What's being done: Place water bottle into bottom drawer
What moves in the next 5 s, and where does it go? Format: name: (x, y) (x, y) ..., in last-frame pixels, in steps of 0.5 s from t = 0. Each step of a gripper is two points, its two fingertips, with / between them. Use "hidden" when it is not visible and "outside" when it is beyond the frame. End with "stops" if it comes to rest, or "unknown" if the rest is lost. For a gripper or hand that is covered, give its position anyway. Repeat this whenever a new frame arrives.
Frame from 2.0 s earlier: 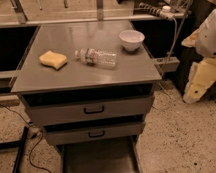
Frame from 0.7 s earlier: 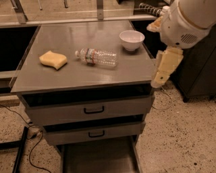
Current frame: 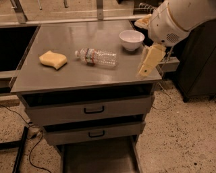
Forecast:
robot gripper with yellow fingers: (139, 77)/(135, 24) (135, 77)/(132, 25) (125, 78)/(122, 30) (113, 77)/(114, 33) (106, 75)/(106, 36) (102, 74)/(103, 38) (101, 75)/(102, 41) (99, 72)/(101, 47) (98, 66)/(99, 52) (98, 65)/(99, 51) (102, 66)/(102, 51)

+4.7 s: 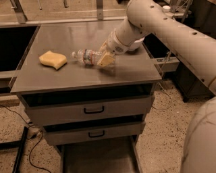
clear plastic water bottle: (94, 58) (99, 59) (106, 60) (120, 75) (126, 92) (127, 111) (127, 118) (125, 124) (120, 140) (119, 148) (118, 151)
robot gripper with yellow fingers: (98, 65)/(99, 51) (104, 66)/(104, 51) (111, 70)/(112, 51) (125, 86)/(127, 66) (130, 103)/(132, 84) (130, 122)/(132, 105) (129, 129)/(131, 113) (128, 134)/(129, 119) (124, 148)/(125, 134) (122, 157)/(123, 143) (121, 160)/(121, 147)

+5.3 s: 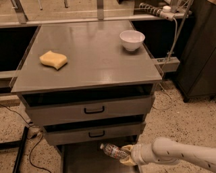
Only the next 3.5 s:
clear plastic water bottle: (117, 153) (116, 154) (116, 156) (115, 157) (114, 158) (113, 159) stops
robot gripper with yellow fingers: (120, 161)/(121, 148) (119, 162)/(120, 150) (118, 163)/(120, 152) (117, 165)/(119, 153) (115, 165)/(118, 155) (115, 166)/(117, 156) stops

